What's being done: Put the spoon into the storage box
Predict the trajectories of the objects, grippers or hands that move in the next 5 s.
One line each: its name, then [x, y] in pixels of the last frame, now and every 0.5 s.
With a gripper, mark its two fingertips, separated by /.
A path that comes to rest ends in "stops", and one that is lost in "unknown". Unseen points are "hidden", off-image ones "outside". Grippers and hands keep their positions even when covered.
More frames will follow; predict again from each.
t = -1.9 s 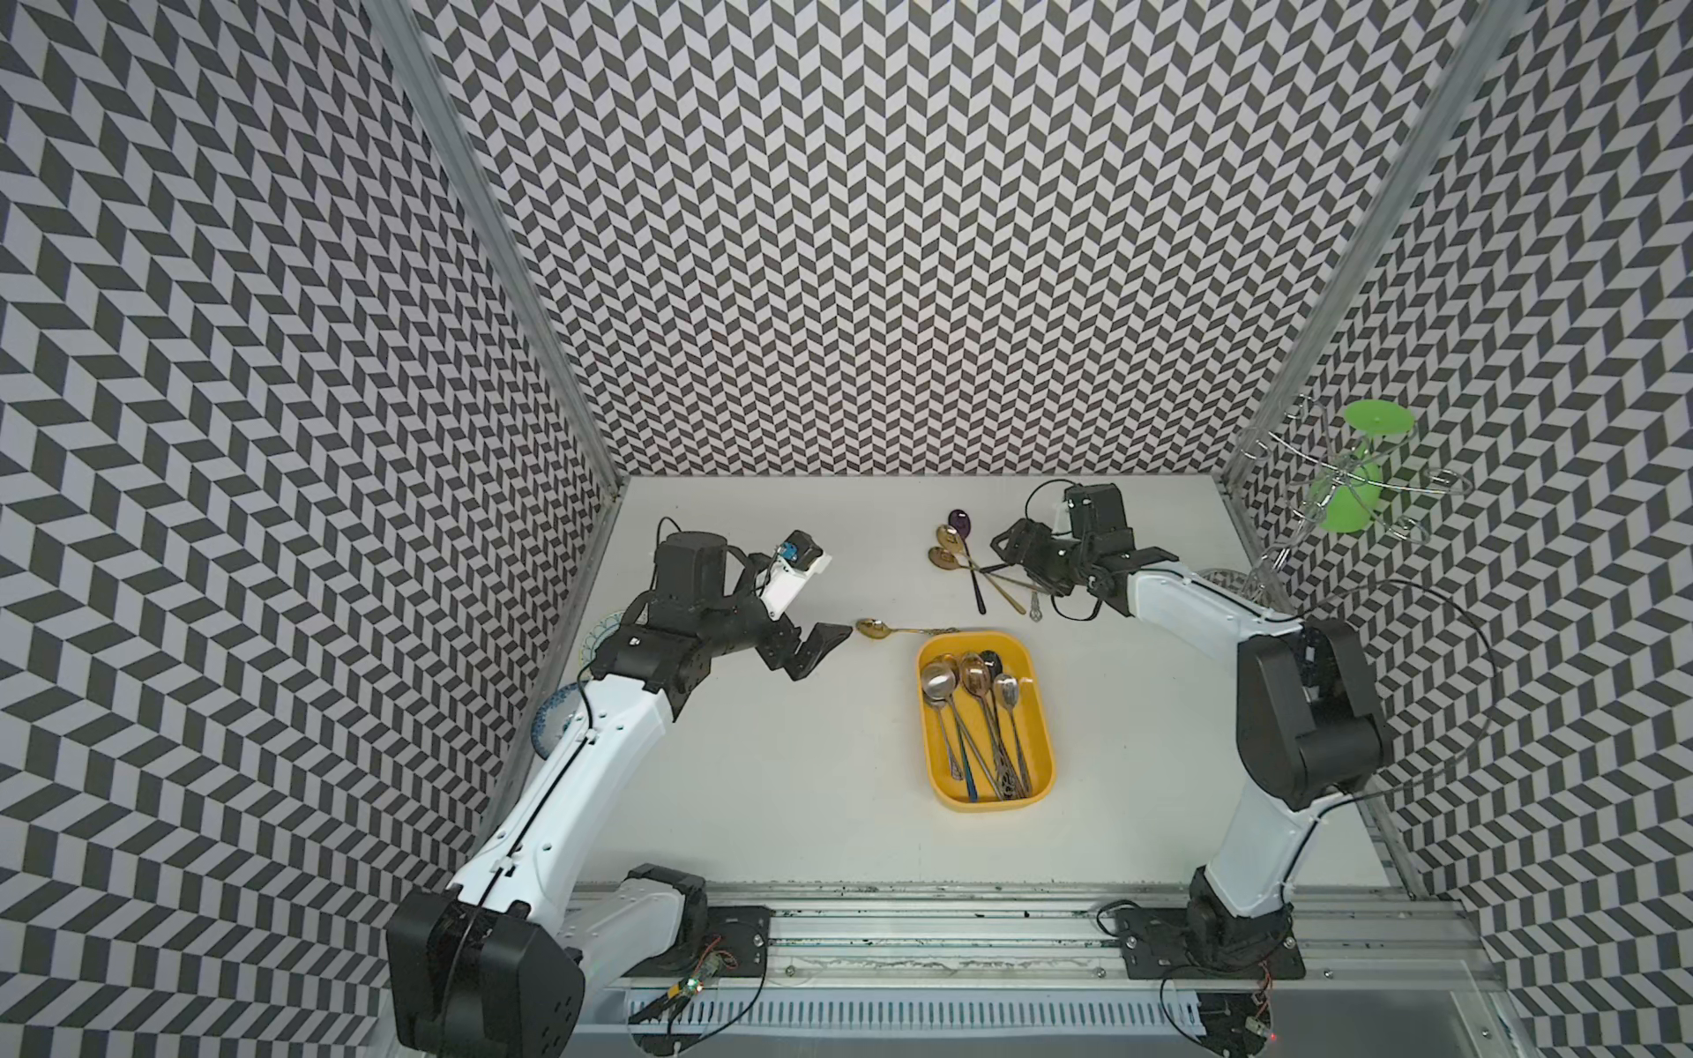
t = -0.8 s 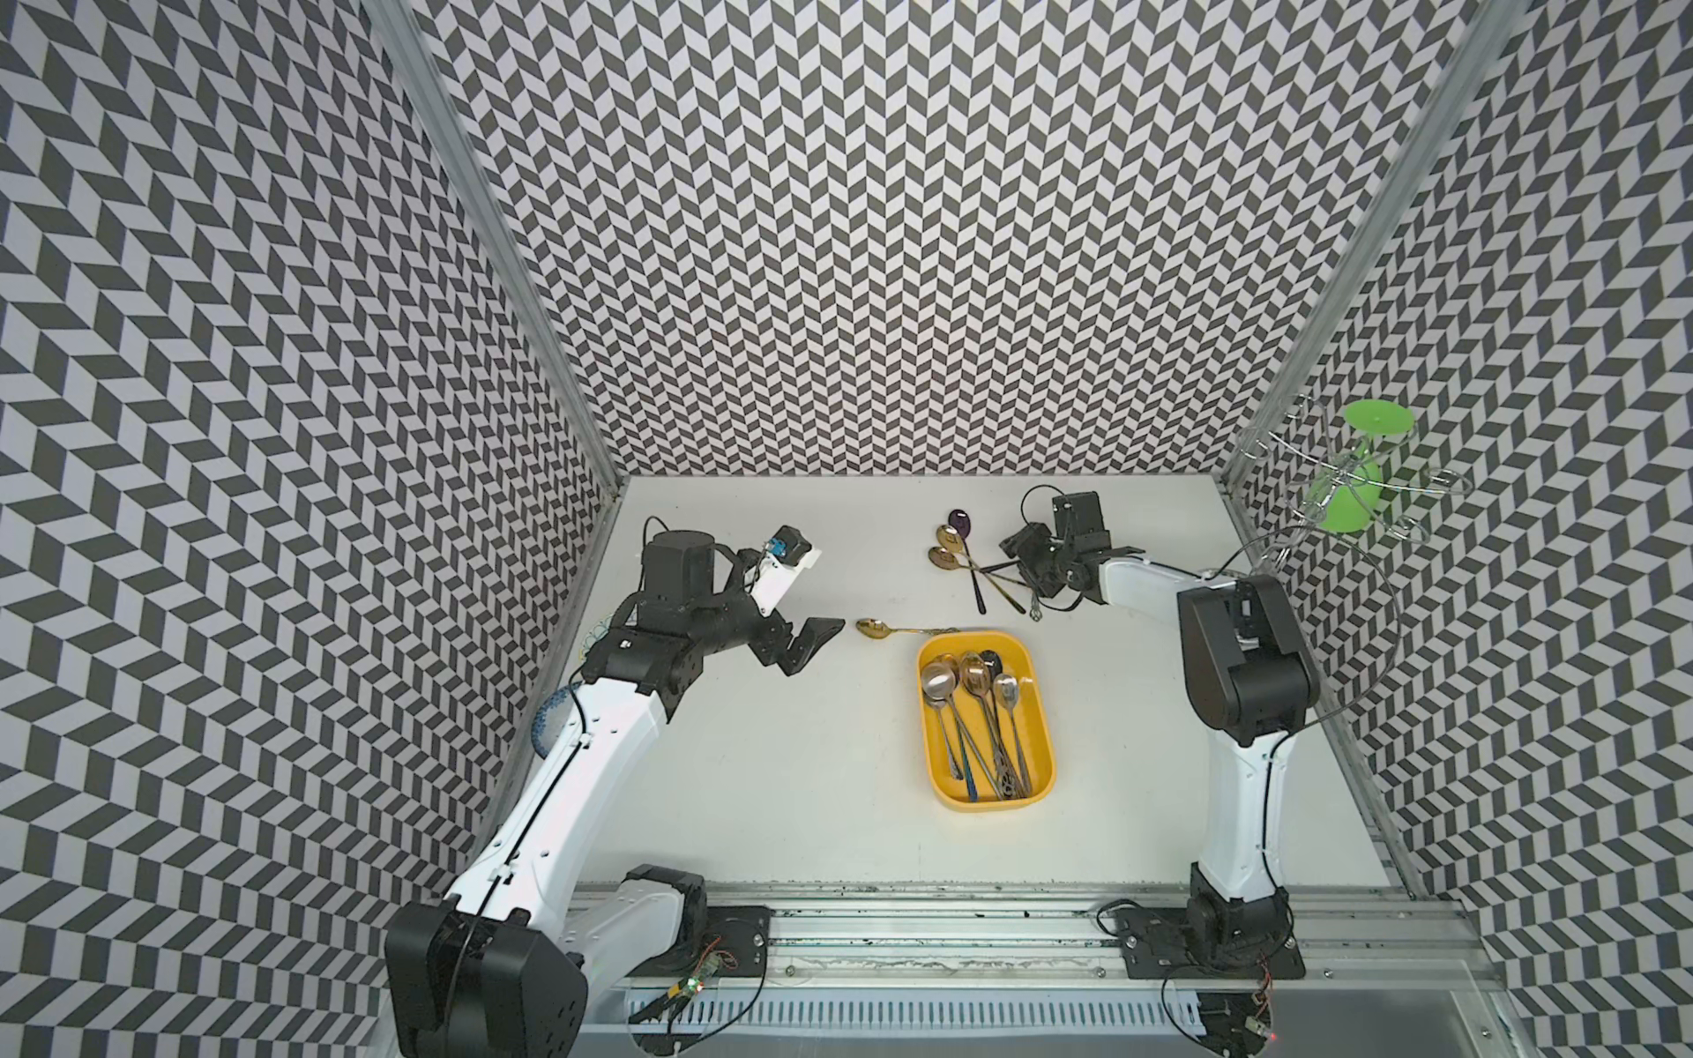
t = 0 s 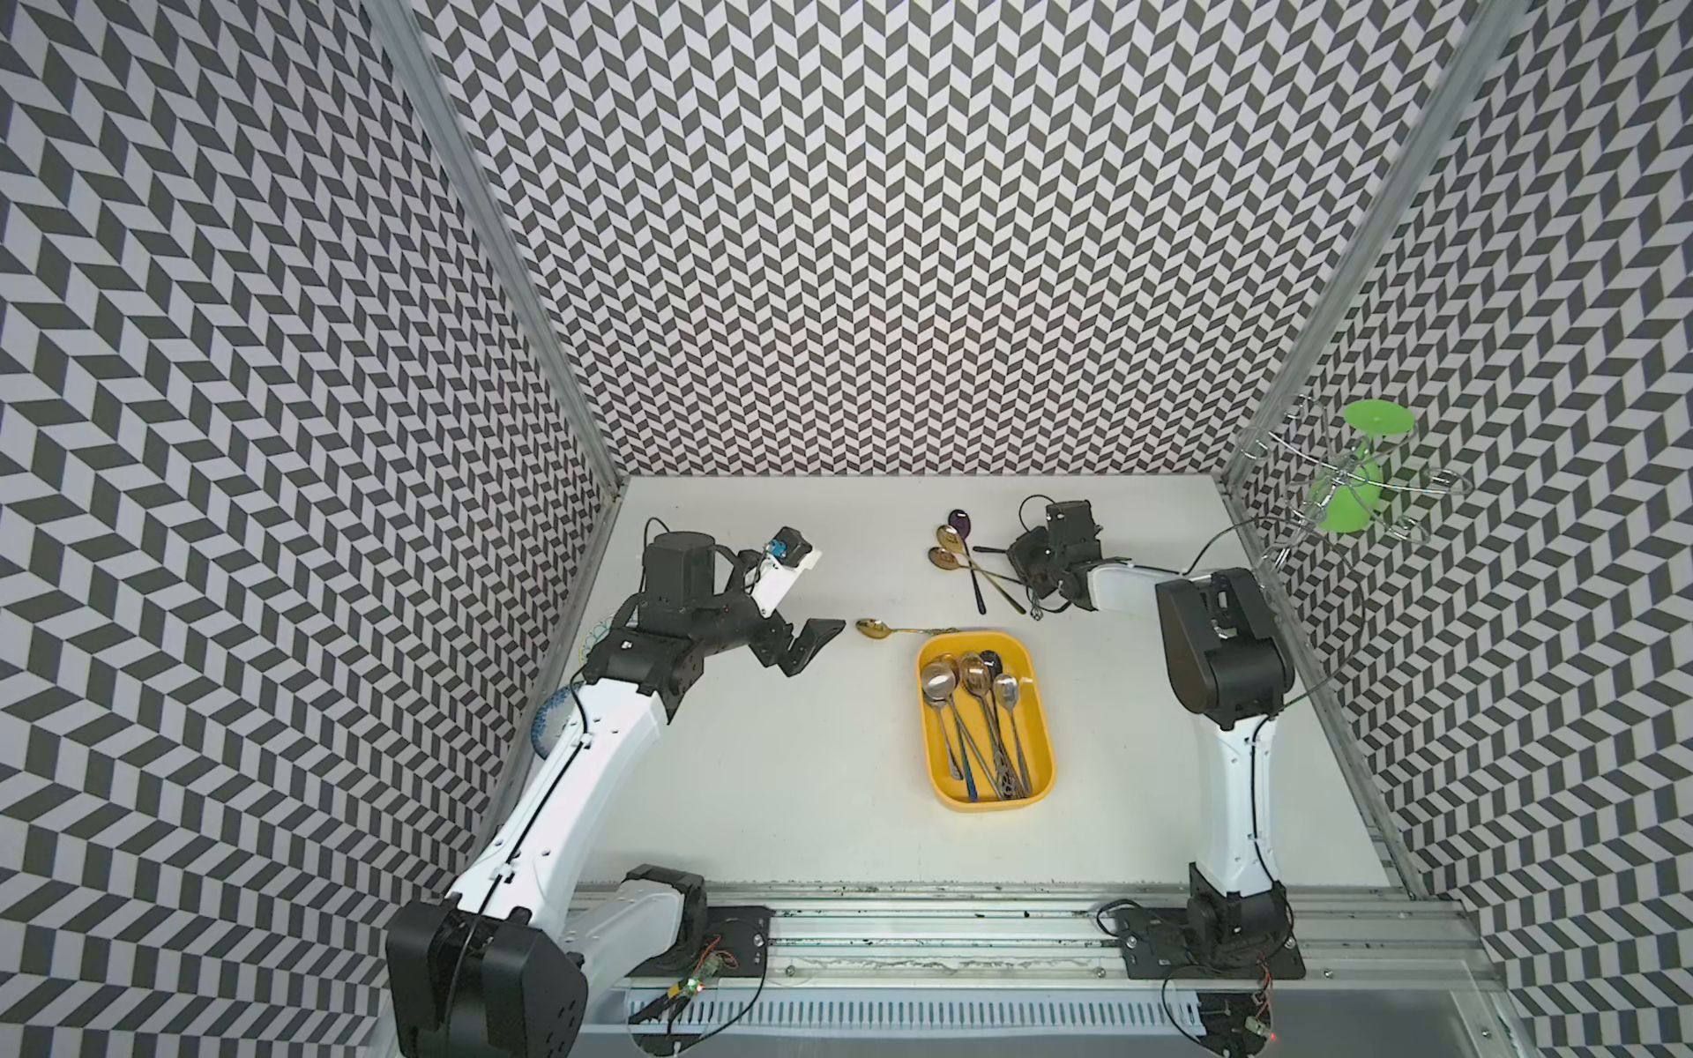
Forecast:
purple spoon: [1034, 558] [1034, 558] [1034, 558] [1034, 558] [1034, 558] [1042, 543] [1039, 525] [1020, 583] [1003, 637] [990, 685] [983, 714]
robot's right gripper: [1012, 549]/[1015, 556] [1019, 557]/[1019, 558] [1059, 511]/[1077, 529] [1094, 546]/[1116, 564] [1087, 560]/[1094, 564] [1098, 538]/[1100, 539] [1089, 490]/[1091, 491] [1040, 522]/[1042, 521] [1004, 593]/[1004, 590] [981, 628]/[982, 626] [974, 647]/[978, 631]

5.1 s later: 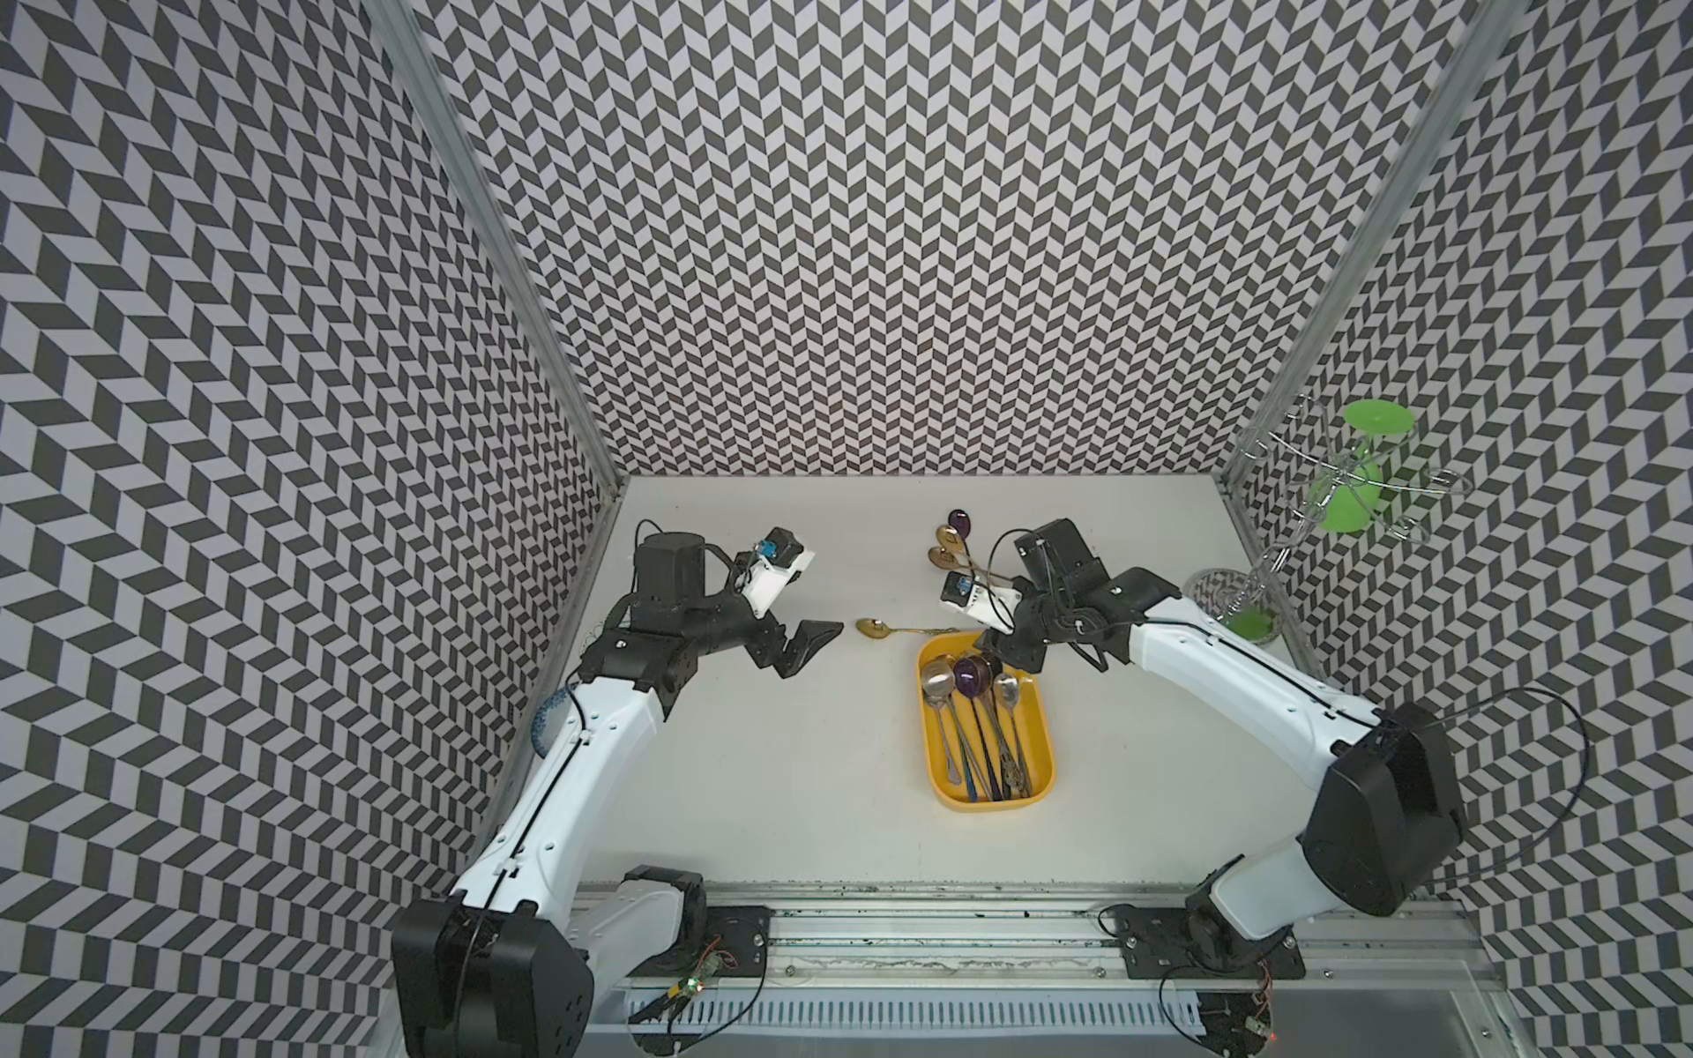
slim ornate gold spoon: [905, 630] [905, 630] [905, 630] [905, 630] [905, 630] [909, 630] [910, 631] [908, 626] [905, 616] [896, 555] [923, 572]
robot's left gripper: [798, 574]/[839, 626] [798, 573]/[840, 623] [804, 576]/[847, 609] [815, 600]/[855, 615] [830, 620]/[863, 622] [861, 632]/[879, 631] [858, 632]/[878, 630] [866, 623]/[872, 623] [863, 601]/[864, 601] [850, 515]/[852, 515] [893, 542]/[894, 543]
robot's right gripper: [975, 646]/[981, 623] [990, 615]/[1007, 582] [1033, 625]/[1072, 583] [1064, 645]/[1126, 603] [1092, 639]/[1173, 606] [1101, 637]/[1184, 608] stops

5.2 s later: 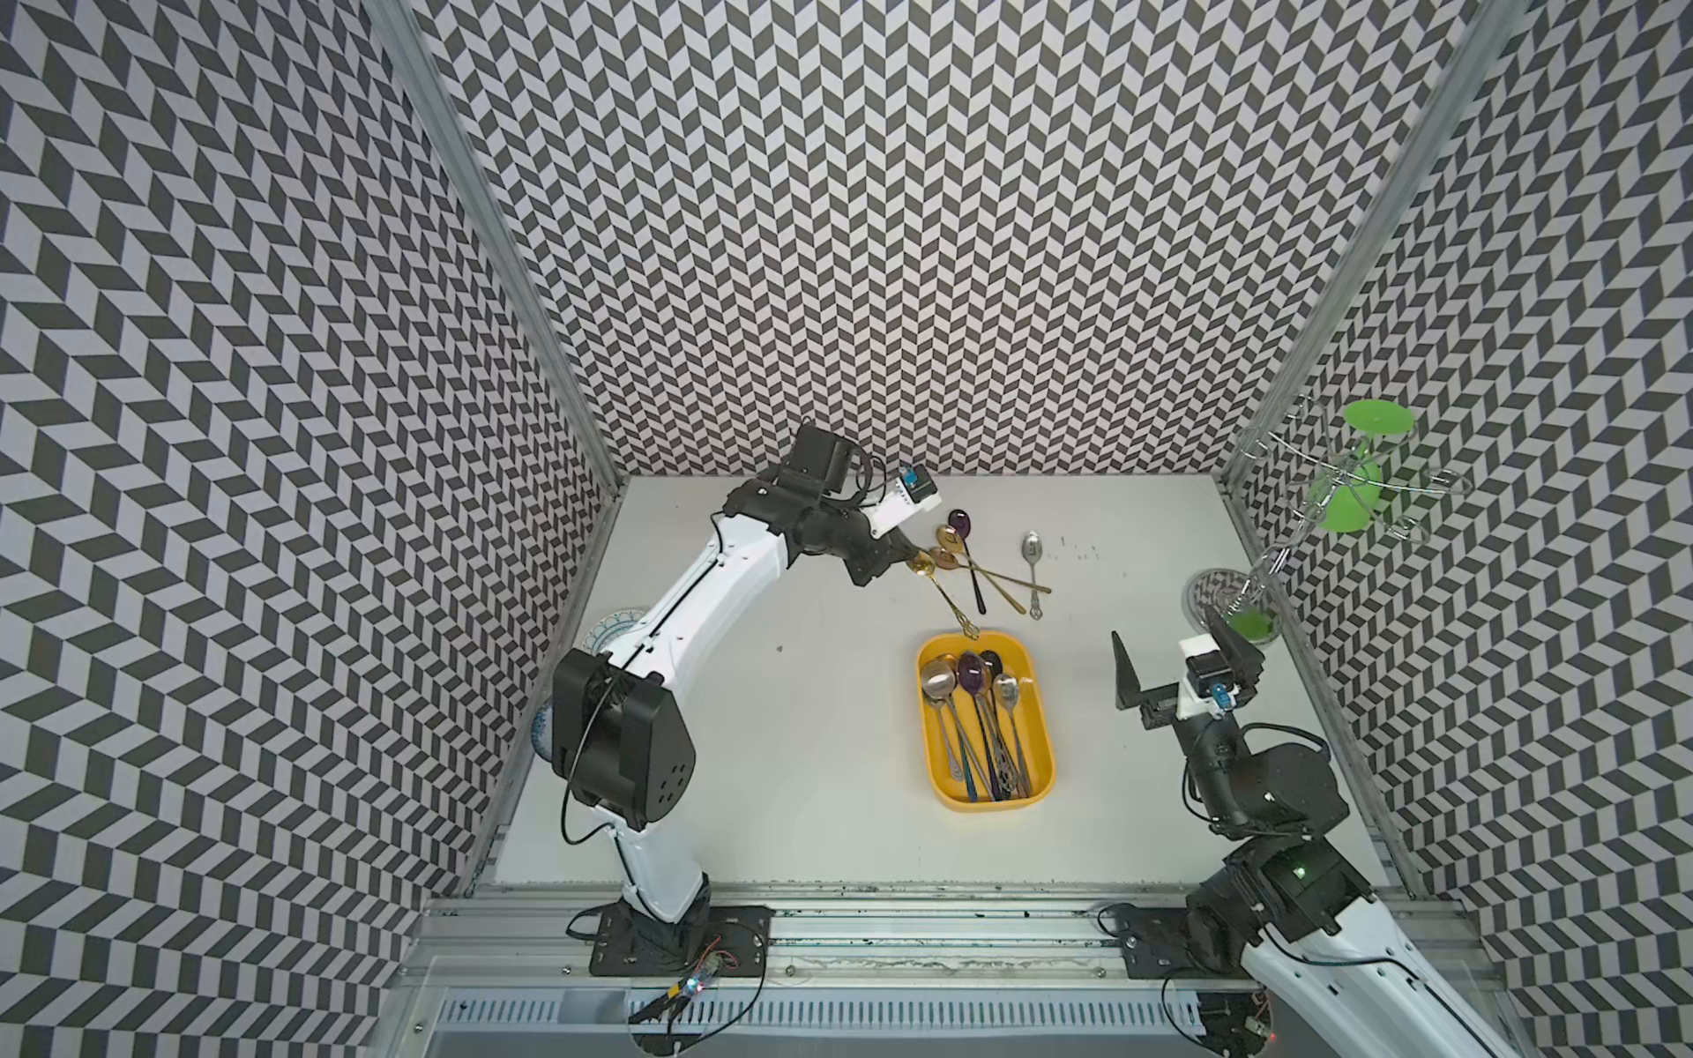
slim ornate gold spoon: [939, 592] [962, 660] [972, 712] [976, 733] stops
robot's left gripper: [913, 552]/[914, 553] [953, 615]/[954, 617] [974, 662]/[974, 668] [976, 608]/[977, 658] [923, 563]/[943, 631] [855, 567]/[891, 627] [810, 571]/[852, 624] [803, 565]/[845, 618] stops
robot's right gripper: [1113, 633]/[1199, 609] [1116, 632]/[1204, 610] [1118, 632]/[1206, 610] [1117, 633]/[1205, 610] [1098, 631]/[1180, 605] [1046, 584]/[1117, 553] [984, 546]/[1037, 519] [941, 553]/[978, 531] [955, 571]/[988, 553] [959, 577]/[976, 567] [972, 579]/[975, 578]

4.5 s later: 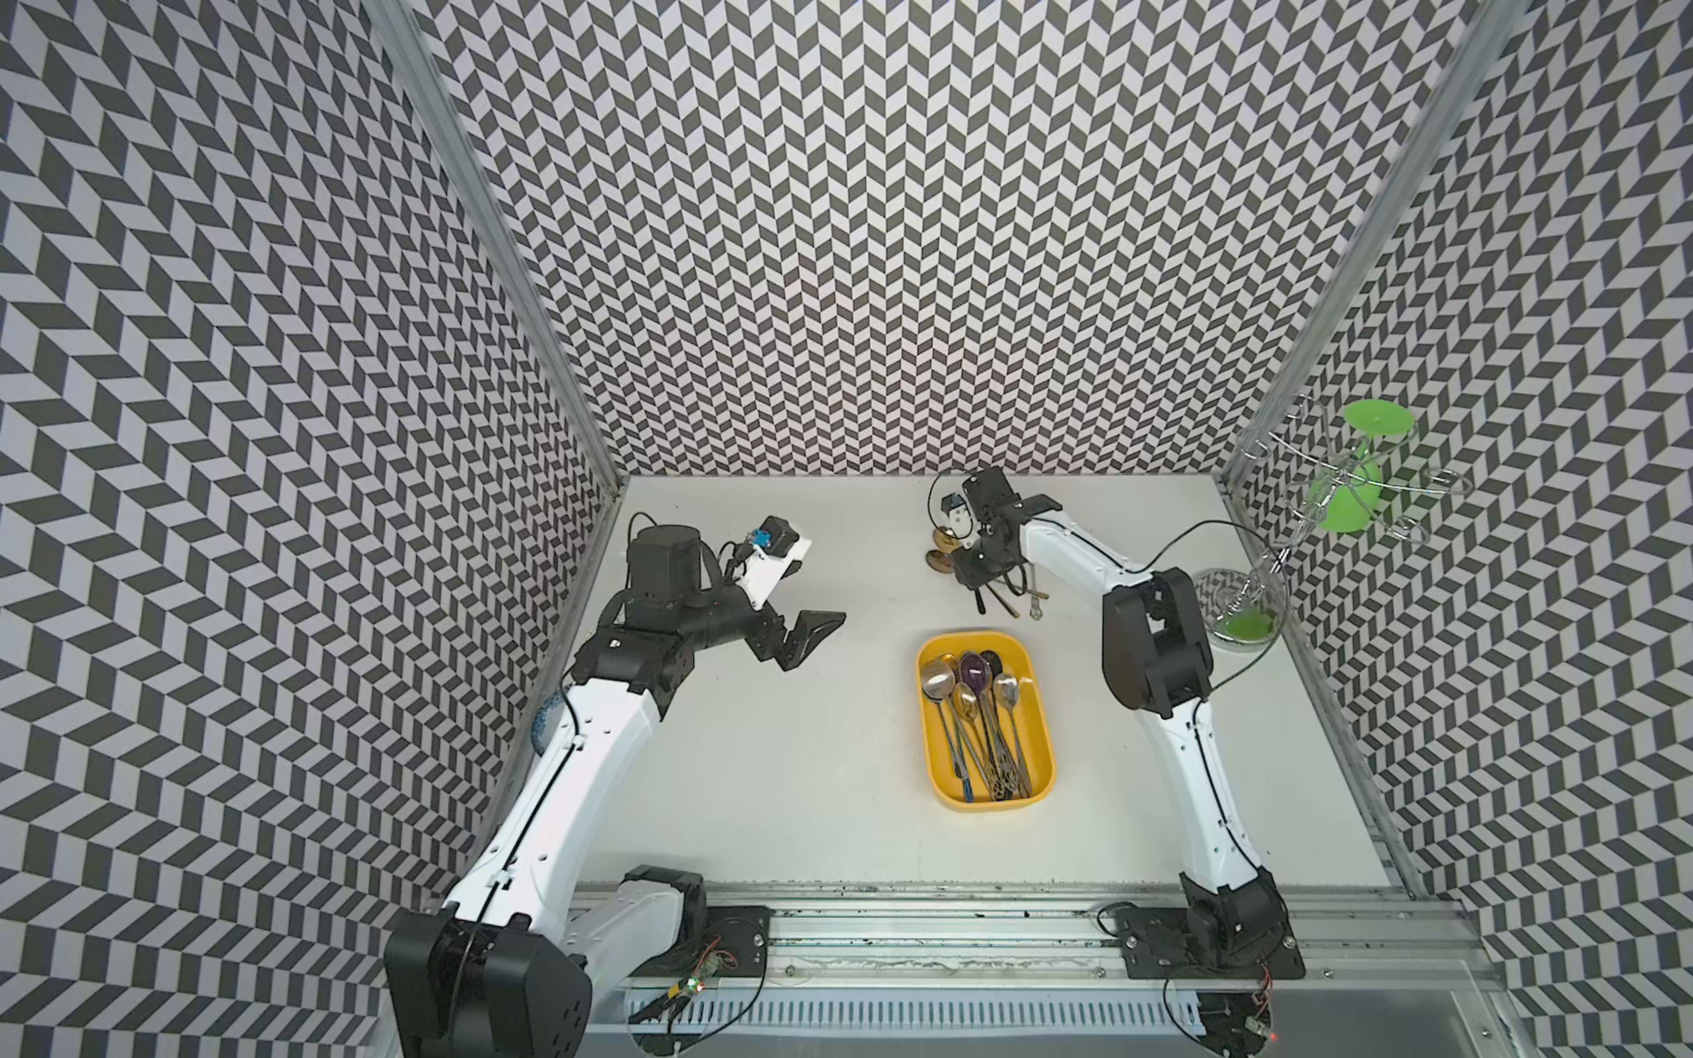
copper spoon: [984, 574] [987, 586] [990, 591] [994, 583] [1005, 586] [1010, 621] [998, 680] [995, 707] [995, 720] stops
robot's right gripper: [959, 577]/[976, 567] [972, 579]/[975, 578] [980, 580]/[981, 579] [983, 570]/[984, 569] [997, 572]/[998, 571] [1001, 621]/[1002, 621] [992, 674]/[993, 674] [983, 695]/[987, 696] [984, 665]/[1000, 665] [976, 601]/[998, 596] [955, 573]/[983, 562]

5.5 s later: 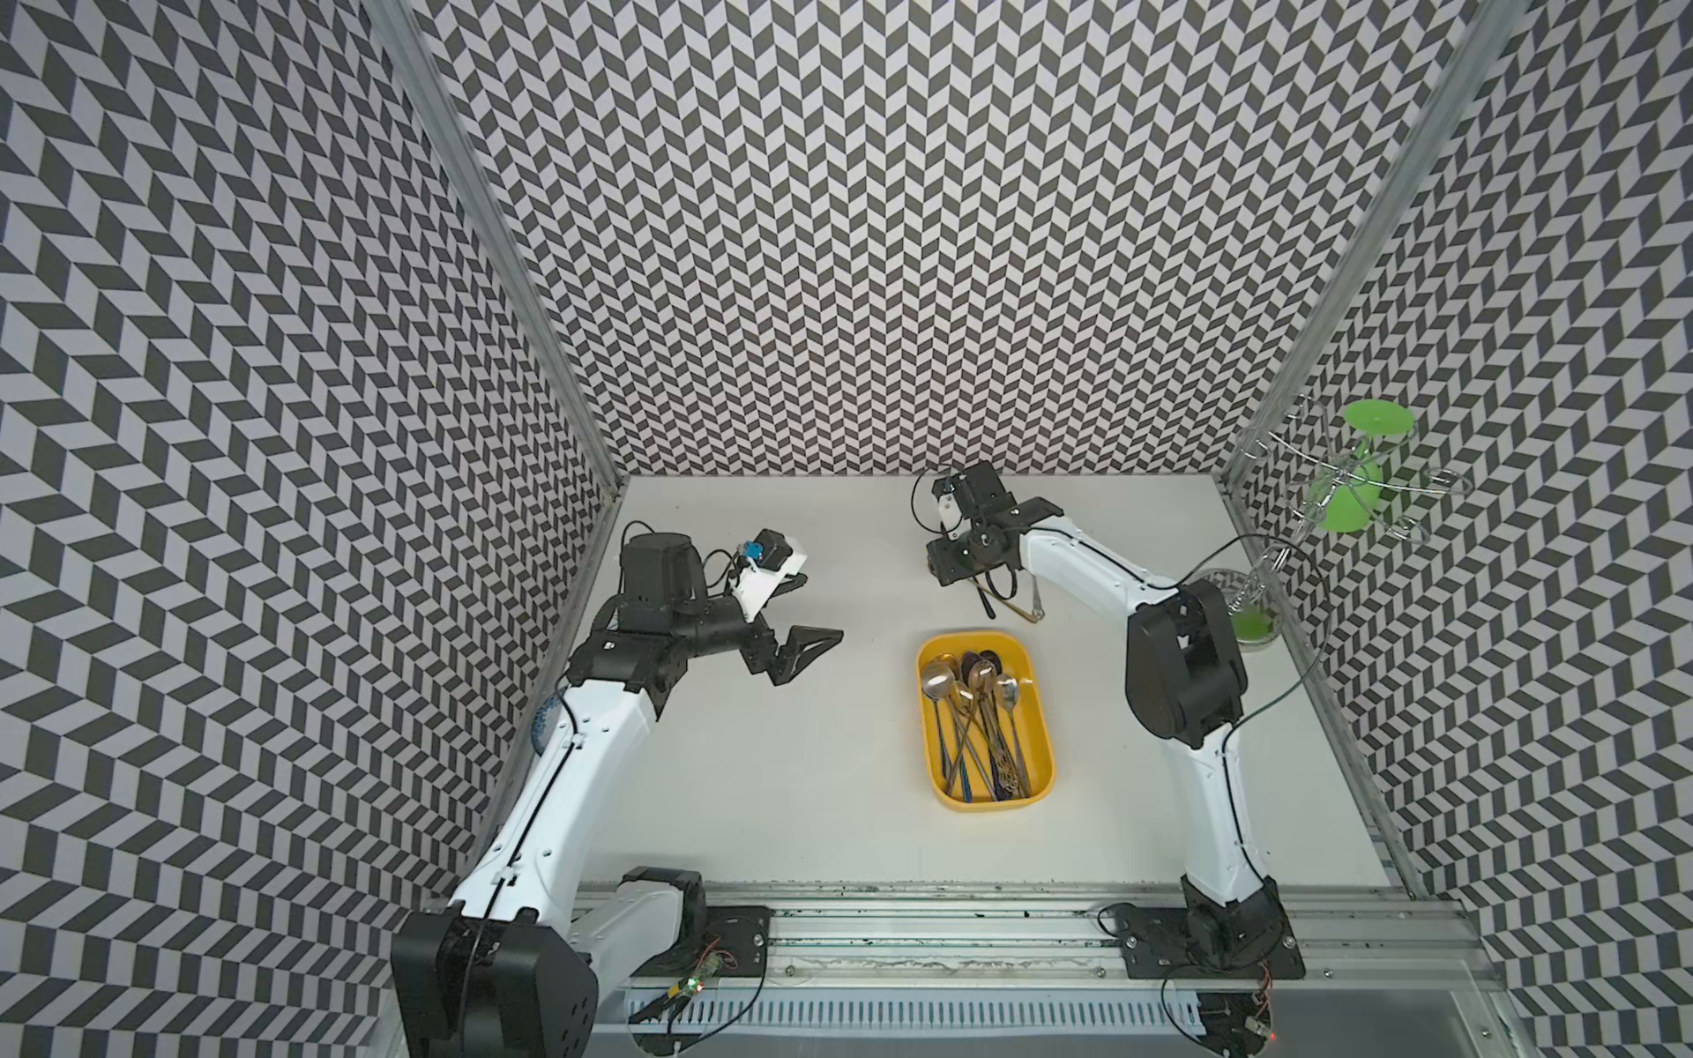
gold spoon: [979, 585] [979, 586] [979, 587] [979, 590] [979, 590] [984, 584] [997, 580] [995, 616] [966, 682] [952, 714] [947, 719]
robot's right gripper: [929, 567]/[960, 556] [923, 583]/[955, 570] [928, 574]/[961, 561] [943, 581]/[966, 572] [963, 591]/[965, 590] [970, 582]/[971, 582] [982, 524]/[984, 524] [989, 610]/[990, 610] [968, 679]/[970, 679] [953, 697]/[954, 697] [946, 657]/[969, 657]

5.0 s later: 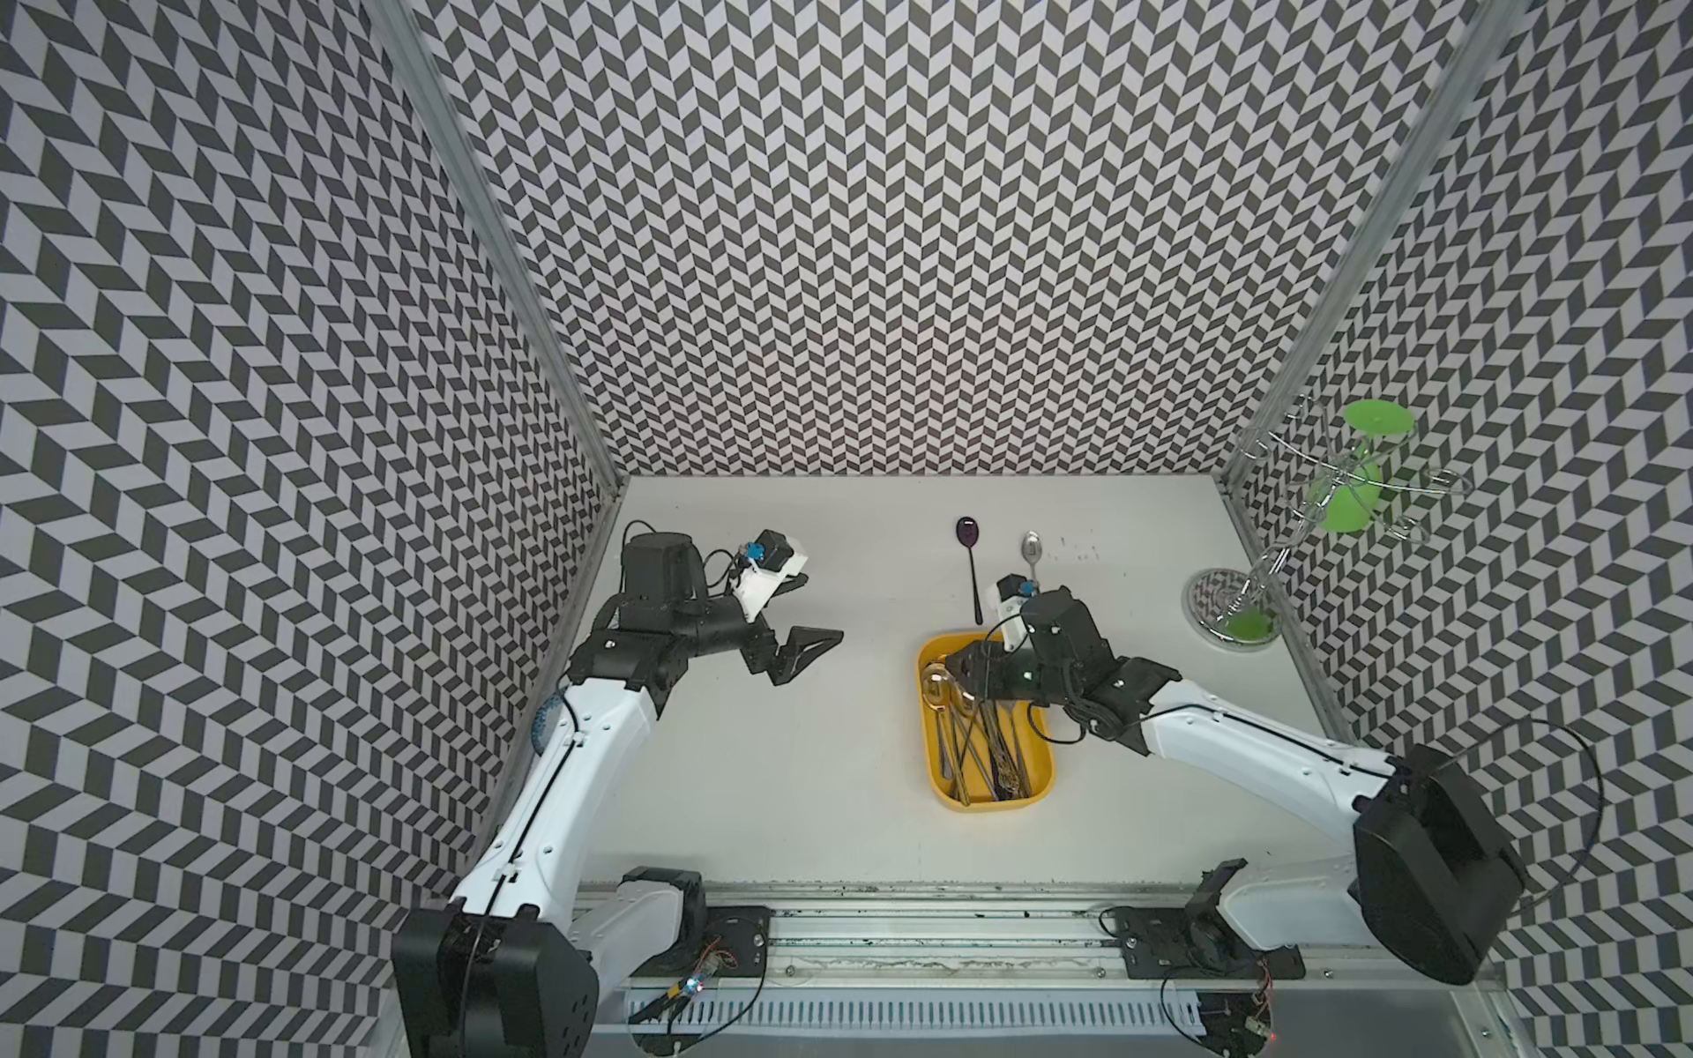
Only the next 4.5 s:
robot's right gripper: [945, 663]/[966, 664] [973, 595]/[1016, 592] [969, 617]/[1013, 611] [960, 747]/[990, 738] [951, 781]/[967, 777] [953, 778]/[956, 777] [944, 701]/[970, 695] [986, 606]/[1022, 603] [997, 572]/[1031, 570] [1021, 554]/[1052, 555]

